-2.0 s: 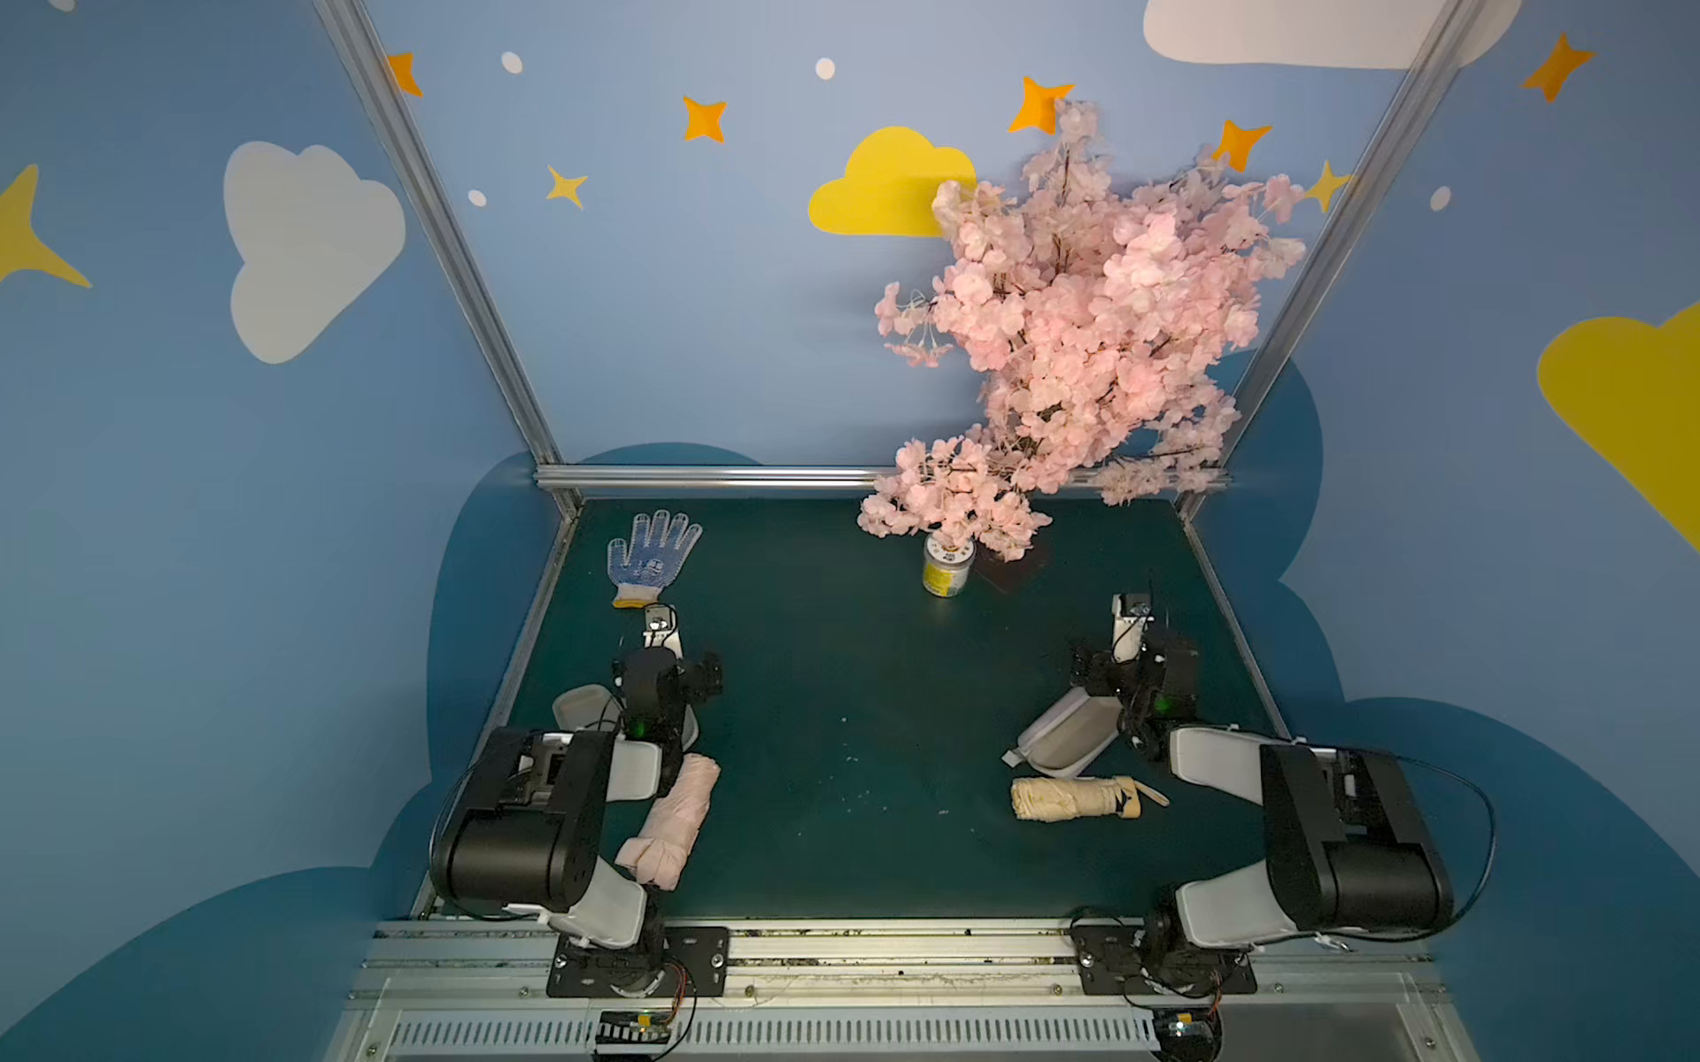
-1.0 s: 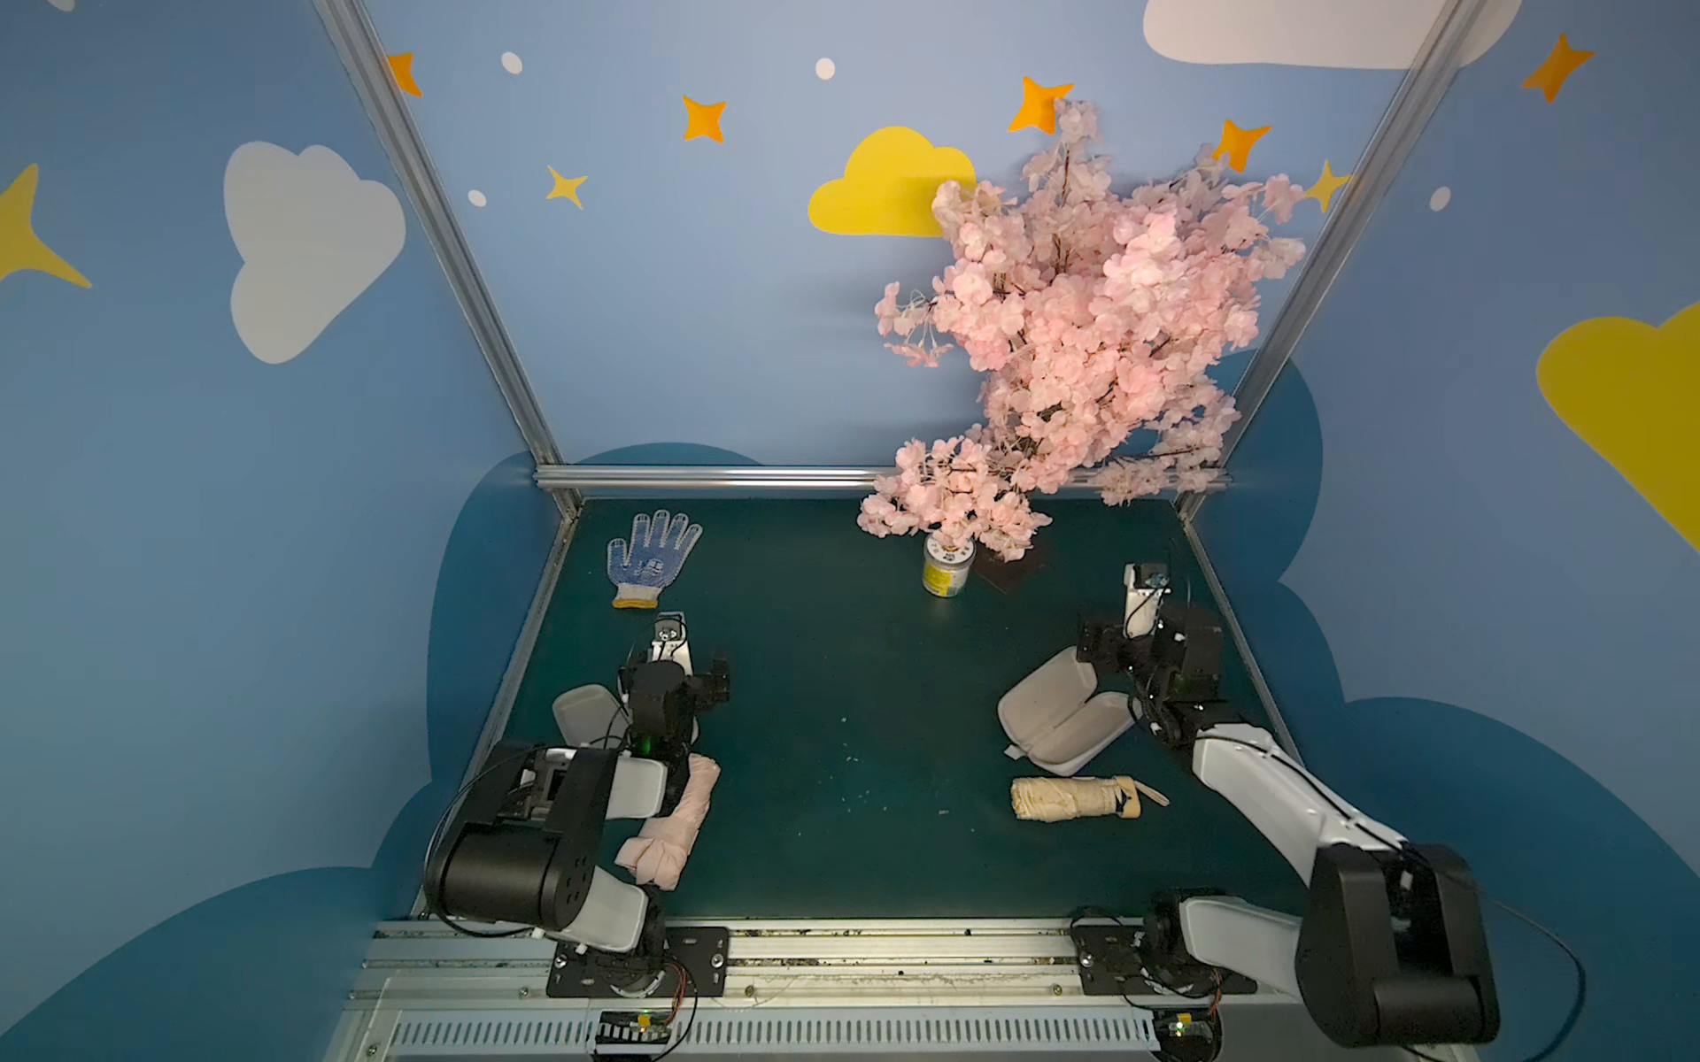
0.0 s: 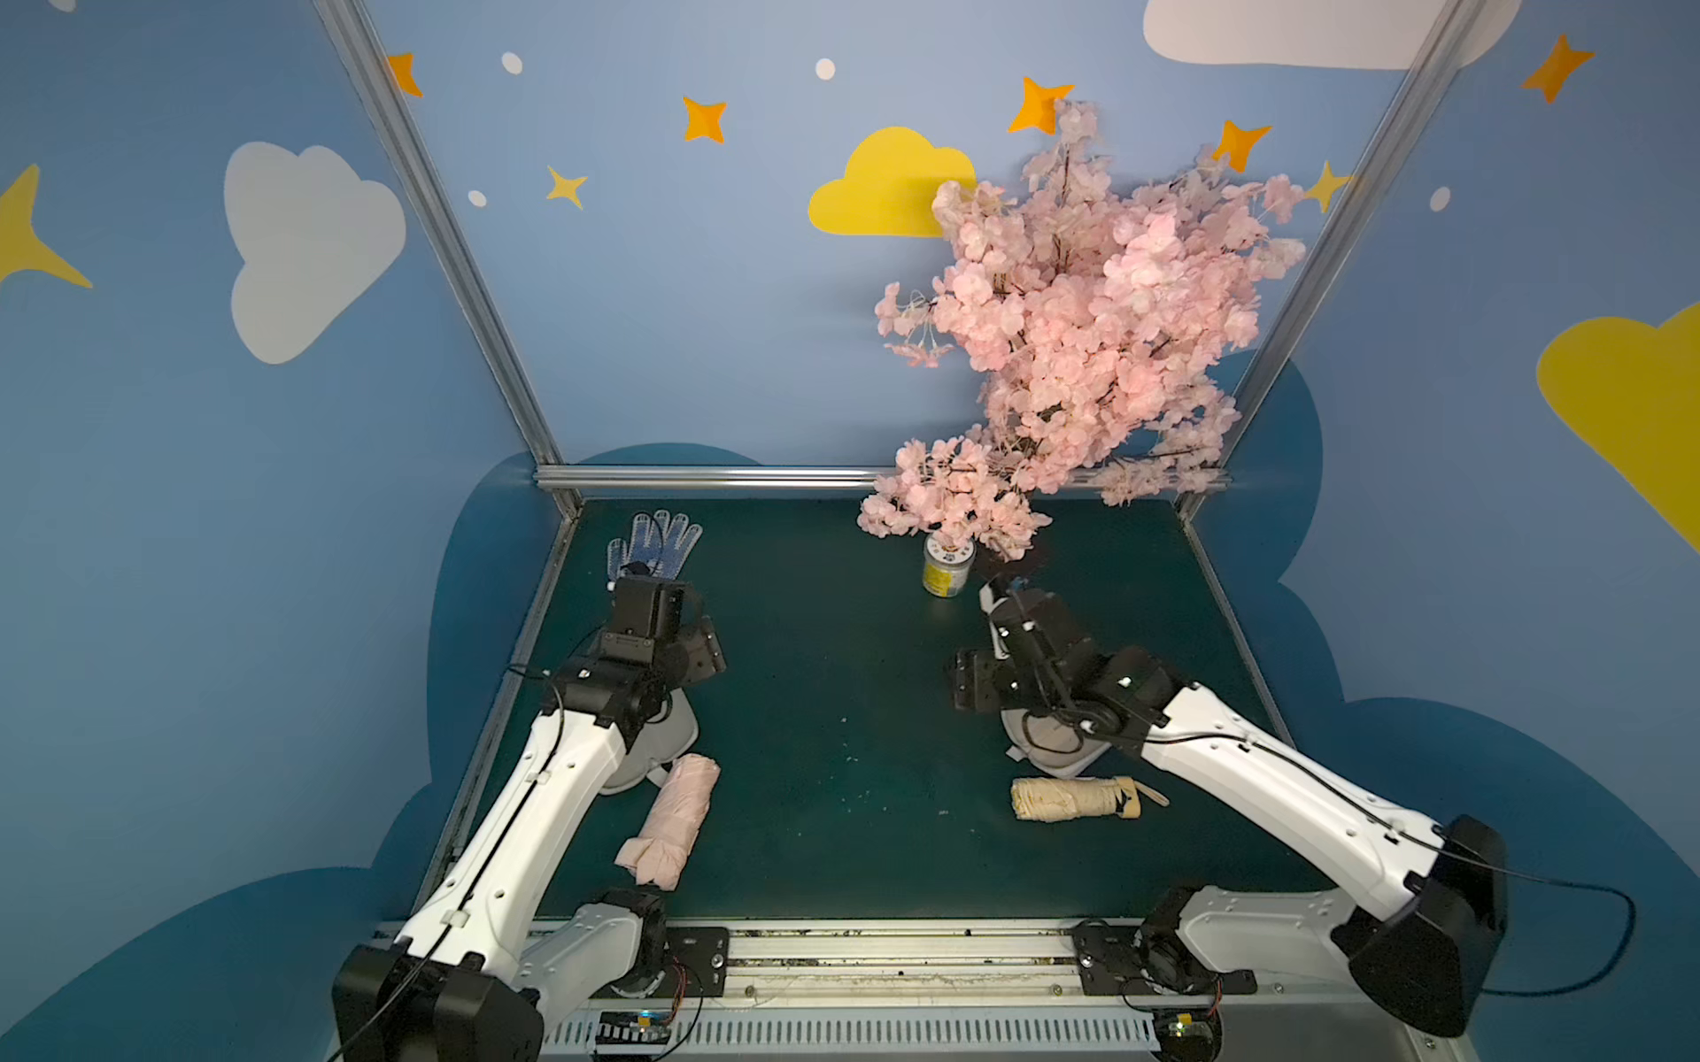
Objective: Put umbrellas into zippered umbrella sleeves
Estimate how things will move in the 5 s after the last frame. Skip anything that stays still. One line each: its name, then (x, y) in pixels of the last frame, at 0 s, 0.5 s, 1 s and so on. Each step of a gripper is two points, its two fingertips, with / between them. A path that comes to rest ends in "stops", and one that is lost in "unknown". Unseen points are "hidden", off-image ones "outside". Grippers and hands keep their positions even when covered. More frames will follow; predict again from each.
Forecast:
pink folded umbrella: (672, 820) (672, 820) (672, 820) (672, 820) (676, 821) (744, 797) (898, 731) (940, 737) (943, 735) (942, 735) (921, 727)
black zippered sleeve with grey lining: (624, 730) (624, 730) (624, 730) (624, 730) (624, 730) (664, 727) (762, 720) (809, 727) stops
left gripper: (632, 629)/(712, 629) (653, 691)/(709, 706) (653, 707)/(693, 707) (653, 708)/(676, 708) (653, 709)/(668, 709) (691, 711)/(704, 711) (784, 716)/(798, 716) (796, 714)/(809, 713) (749, 722)/(761, 718) (755, 740)/(764, 734) (763, 740)/(771, 734)
right gripper: (959, 664)/(1028, 656) (832, 726)/(869, 688) (740, 764)/(755, 712) (695, 776)/(719, 729) (675, 779)/(709, 765) (741, 755)/(767, 755) (886, 691)/(913, 691) (914, 706)/(953, 700) (910, 715)/(964, 706) (917, 714)/(959, 707) (901, 706)/(933, 700)

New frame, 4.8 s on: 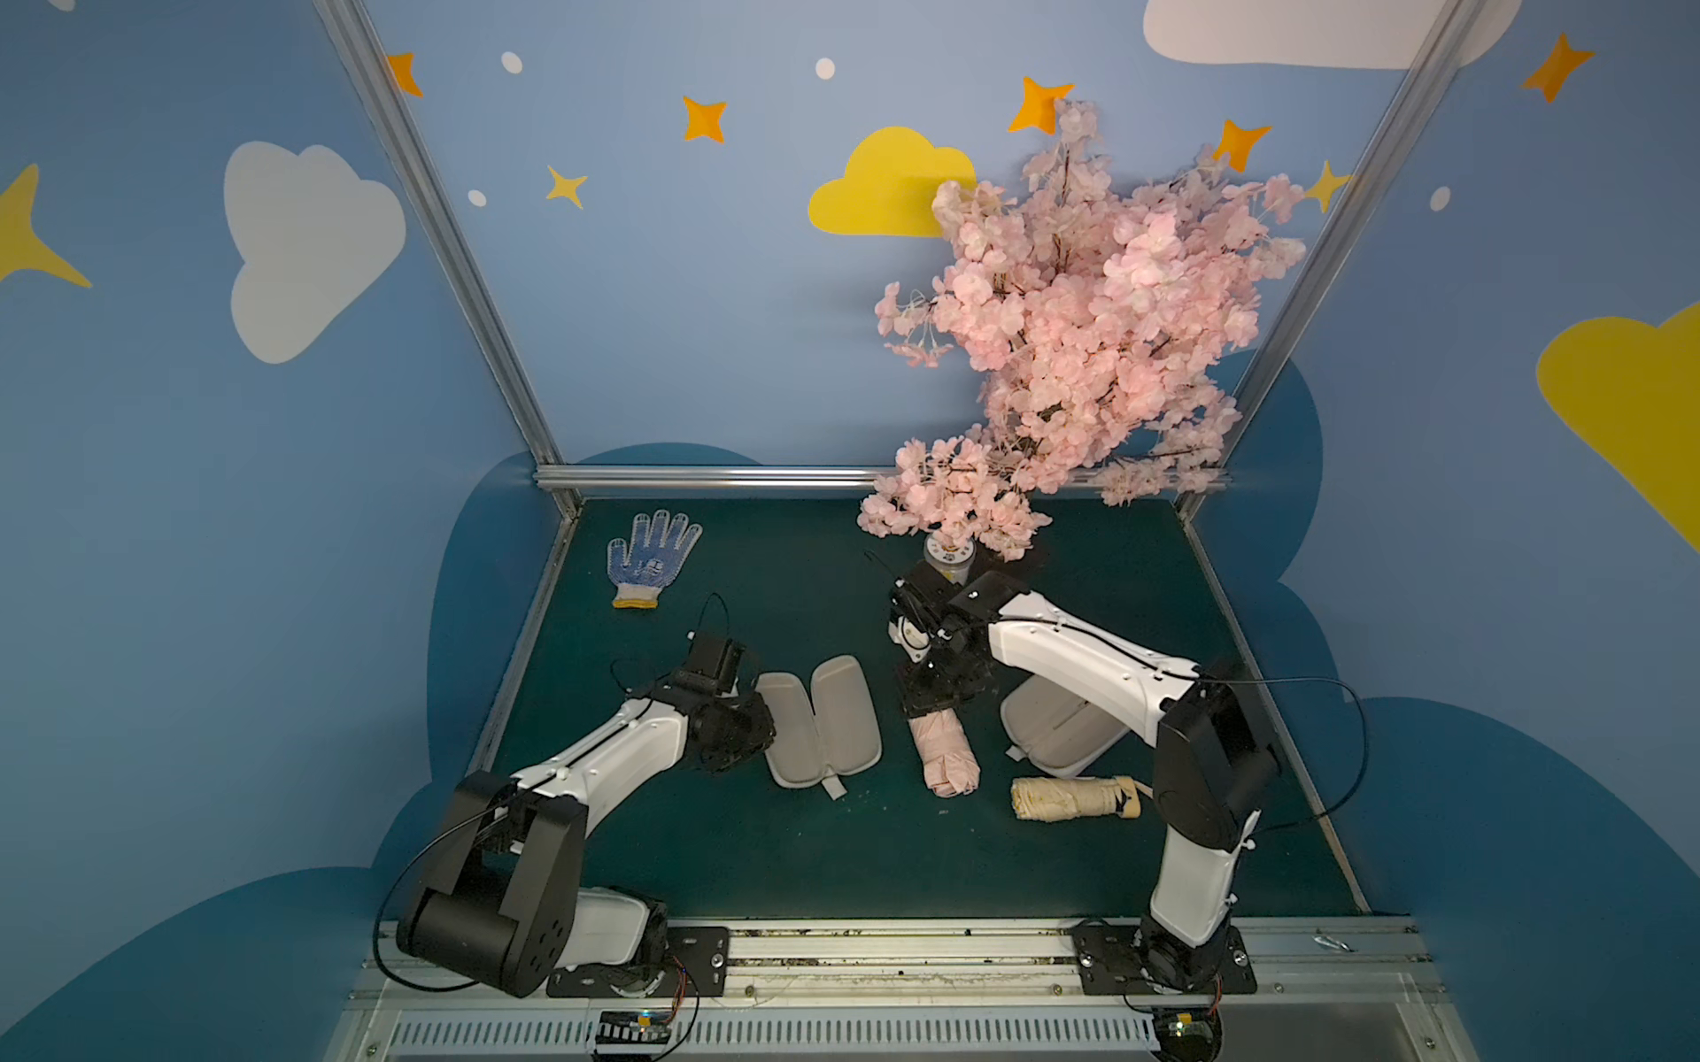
pink folded umbrella: (940, 735) (892, 715) (844, 694) (822, 709) (808, 733) (805, 741) (805, 741) hidden hidden hidden hidden
left gripper: (760, 738)/(768, 733) (767, 743)/(775, 736) (774, 748)/(782, 740) (769, 755)/(777, 747) (761, 763)/(769, 755) (754, 765)/(762, 757) (769, 763)/(777, 755) (783, 760)/(790, 752) (765, 754)/(773, 746) (786, 727)/(792, 720) (800, 722)/(805, 714)
right gripper: (919, 709)/(951, 704) (873, 700)/(905, 694) (827, 692)/(859, 684) (804, 708)/(838, 700) (787, 731)/(824, 723) (810, 704)/(851, 698) (848, 696)/(879, 696) (834, 713)/(855, 725) (810, 720)/(826, 738) (815, 727)/(831, 743) (858, 704)/(869, 725)

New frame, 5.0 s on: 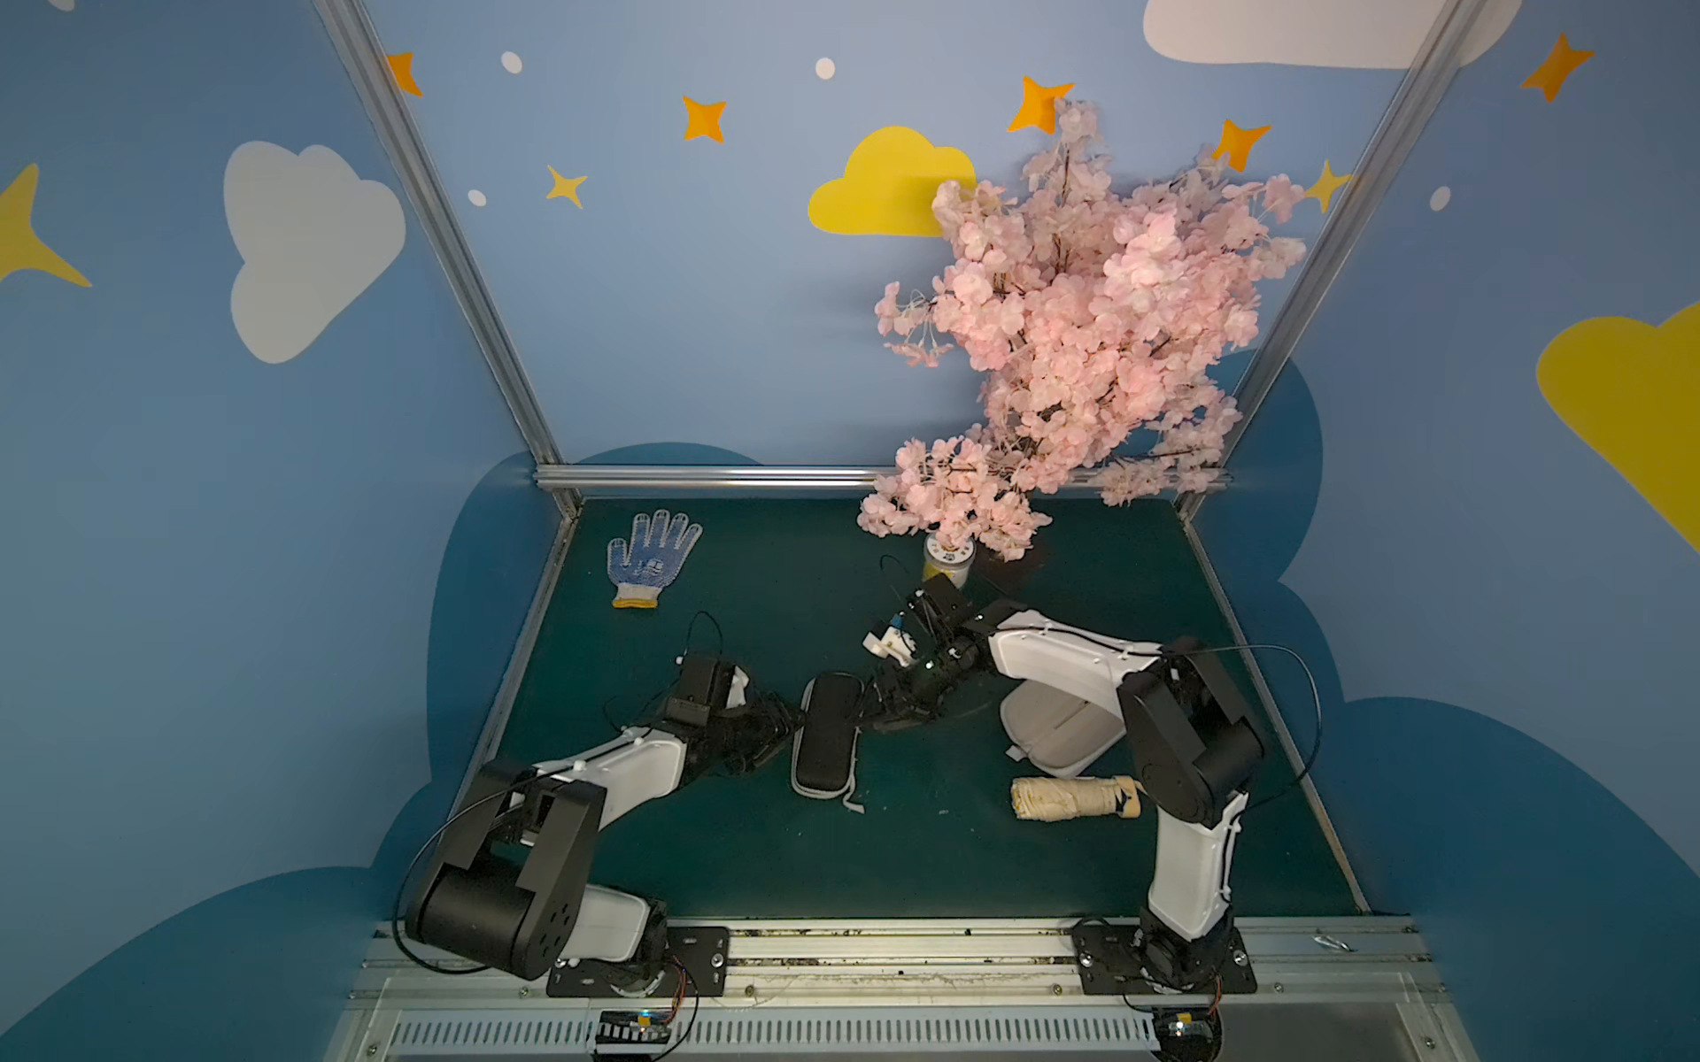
black zippered sleeve with grey lining: (829, 735) (821, 732) (809, 744) (795, 768) (792, 775) (792, 778) (792, 778) (792, 778) (803, 760) (813, 742) (817, 737)
left gripper: (800, 722)/(805, 714) (794, 735)/(801, 726) (789, 731)/(797, 721) (785, 715)/(793, 707) (770, 706)/(778, 698) (770, 758)/(778, 748) (784, 783)/(792, 770) (756, 790)/(764, 773) (767, 777)/(775, 759) (783, 765)/(790, 746) (790, 766)/(797, 746)
right gripper: (858, 704)/(869, 725) (839, 709)/(852, 736) (825, 727)/(839, 756) (814, 754)/(830, 781) (826, 730)/(847, 759) (807, 714)/(836, 738) (810, 721)/(839, 745) (817, 727)/(842, 753) (825, 721)/(845, 748) (832, 714)/(848, 743) (837, 712)/(849, 739)

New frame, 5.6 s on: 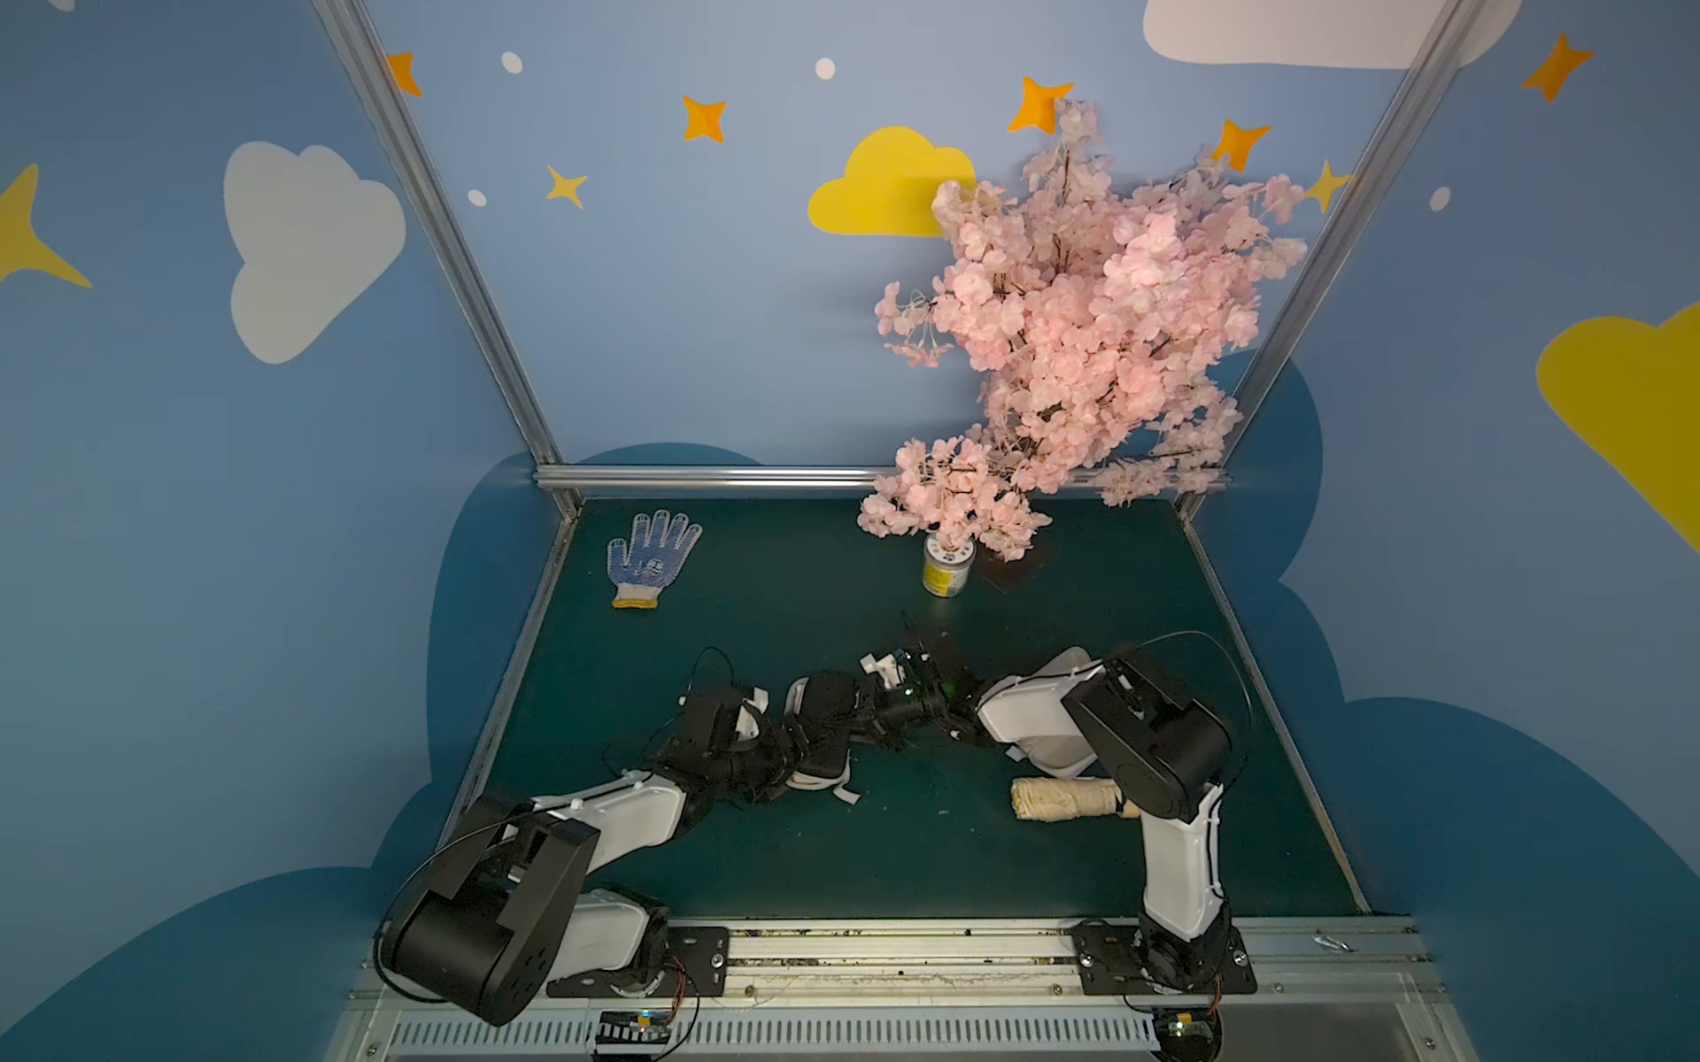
black zippered sleeve with grey lining: (821, 730) (844, 705) (876, 696) (887, 692) (868, 692) (889, 661) (872, 655) (857, 652) (829, 669) stops
left gripper: (800, 767)/(805, 746) (819, 737)/(825, 713) (842, 723)/(847, 698) (841, 712)/(851, 680) (810, 722)/(814, 683) (802, 723)/(784, 687) (838, 690)/(810, 660) (839, 676)/(812, 645) (818, 688)/(800, 656) stops
right gripper: (842, 709)/(850, 735) (870, 679)/(875, 709) (901, 656)/(908, 684) (911, 655)/(919, 680) (907, 664)/(917, 692) (938, 645)/(944, 676) (918, 642)/(923, 676) (905, 647)/(904, 683) (882, 658)/(877, 698) (857, 676)/(854, 712) (826, 682)/(829, 717)

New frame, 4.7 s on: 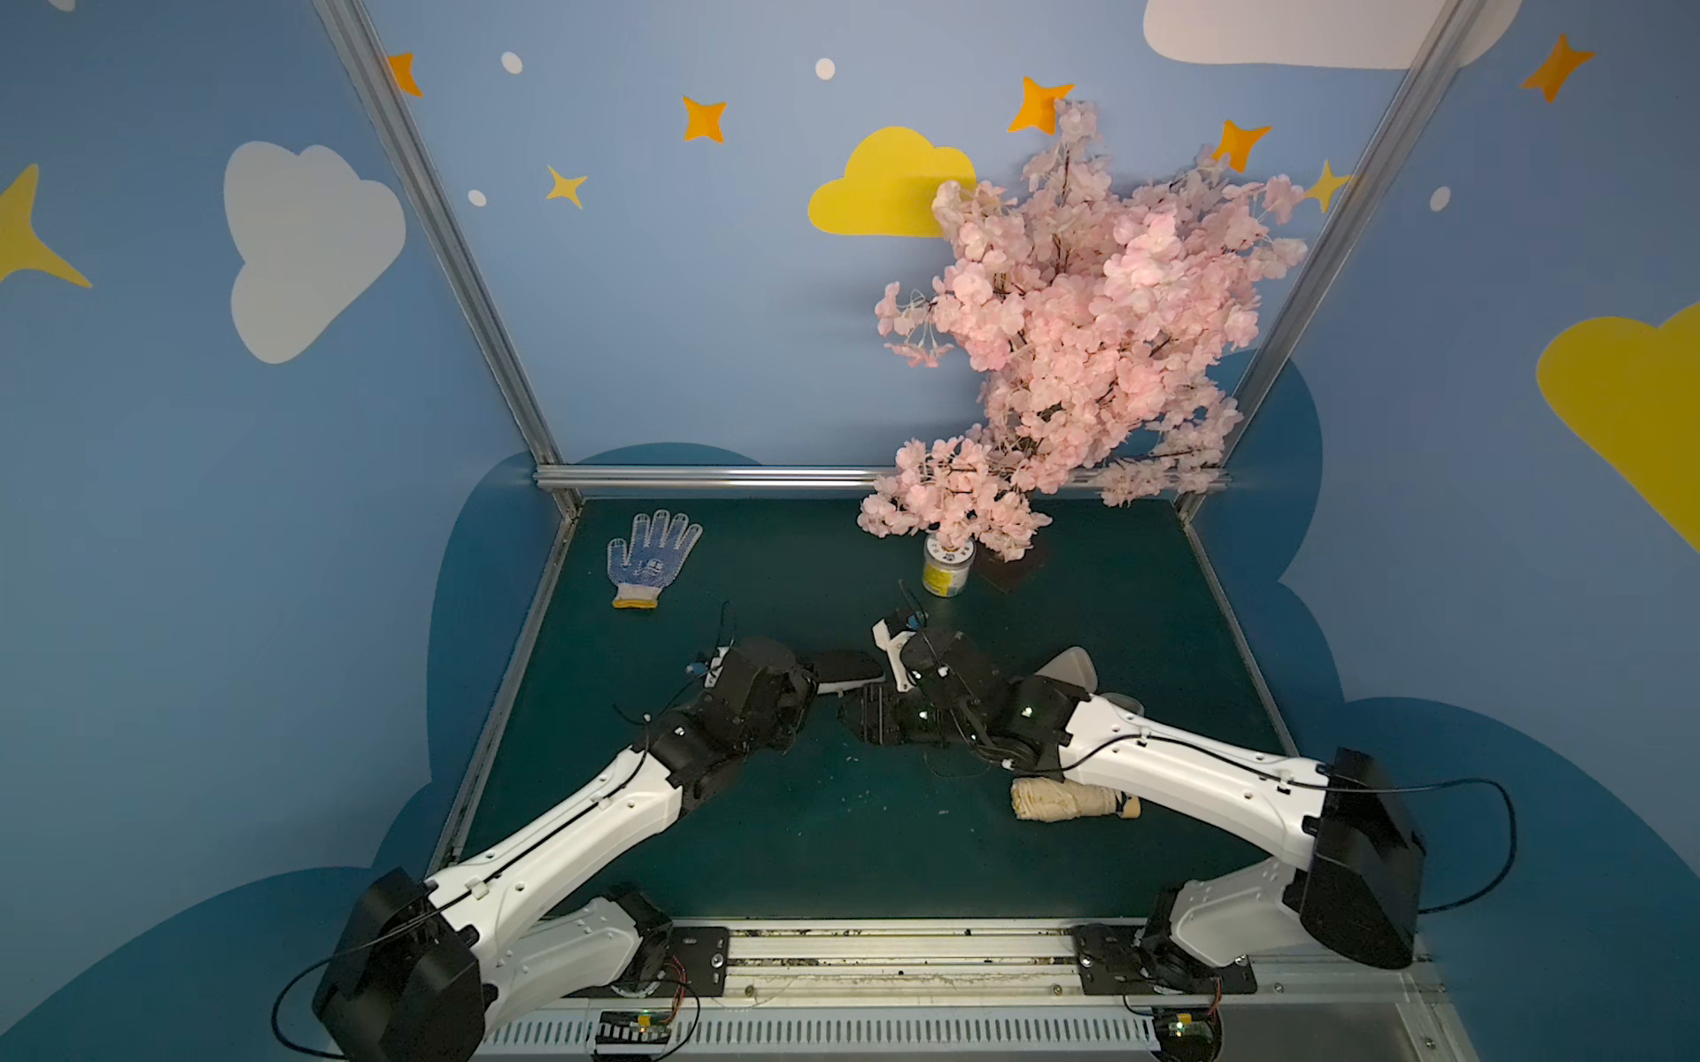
black zippered sleeve with grey lining: (818, 672) (835, 672) (877, 661) (887, 669) (882, 668) (871, 664) (838, 659) (831, 648) (846, 659) (828, 661) (823, 661)
left gripper: (815, 690)/(802, 656) (826, 689)/(817, 655) (845, 680)/(847, 645) (855, 678)/(860, 647) (853, 673)/(861, 642) (847, 666)/(858, 635) (827, 666)/(826, 633) (832, 658)/(819, 624) (852, 667)/(838, 636) (835, 672)/(822, 640) (829, 674)/(815, 643)
right gripper: (847, 682)/(845, 717) (857, 668)/(861, 703) (935, 632)/(940, 669) (910, 644)/(919, 665) (899, 651)/(910, 667) (892, 656)/(906, 672) (869, 686)/(878, 700) (847, 697)/(853, 709) (844, 692)/(852, 700) stops

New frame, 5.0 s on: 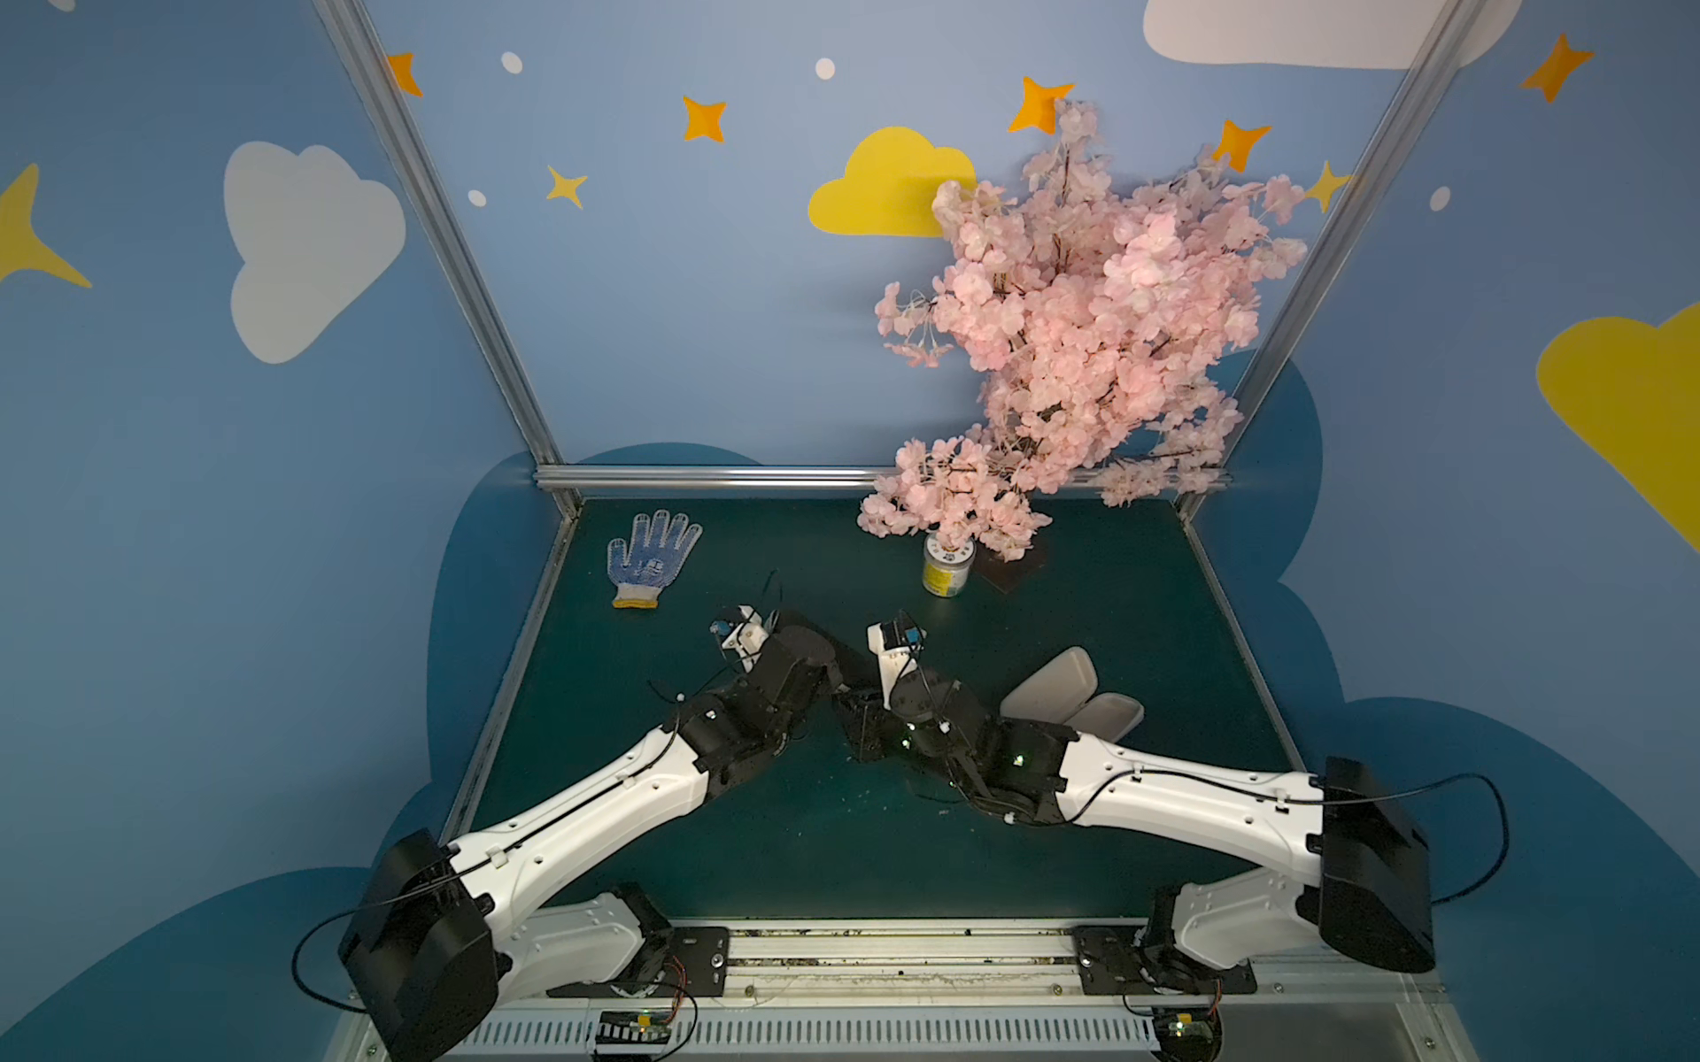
black zippered sleeve with grey lining: (823, 661) (834, 650) (844, 664) (853, 677) (857, 682) (855, 682) (858, 680) (863, 684) (849, 680) (832, 674) (890, 693)
left gripper: (829, 674)/(815, 643) (839, 664)/(829, 629) (844, 672)/(838, 638) (849, 681)/(848, 646) (847, 683)/(850, 649) (847, 685)/(850, 650) (852, 685)/(855, 650) (859, 687)/(865, 655) (839, 685)/(842, 652) (811, 681)/(812, 647) (863, 696)/(869, 666)
right gripper: (837, 690)/(845, 698) (845, 685)/(853, 693) (858, 690)/(866, 698) (871, 695)/(879, 703) (882, 708)/(890, 716) (856, 711)/(864, 719) (850, 707)/(858, 715) (852, 704)/(860, 712) (877, 707)/(886, 717) (906, 710)/(919, 723) (924, 690)/(932, 709)

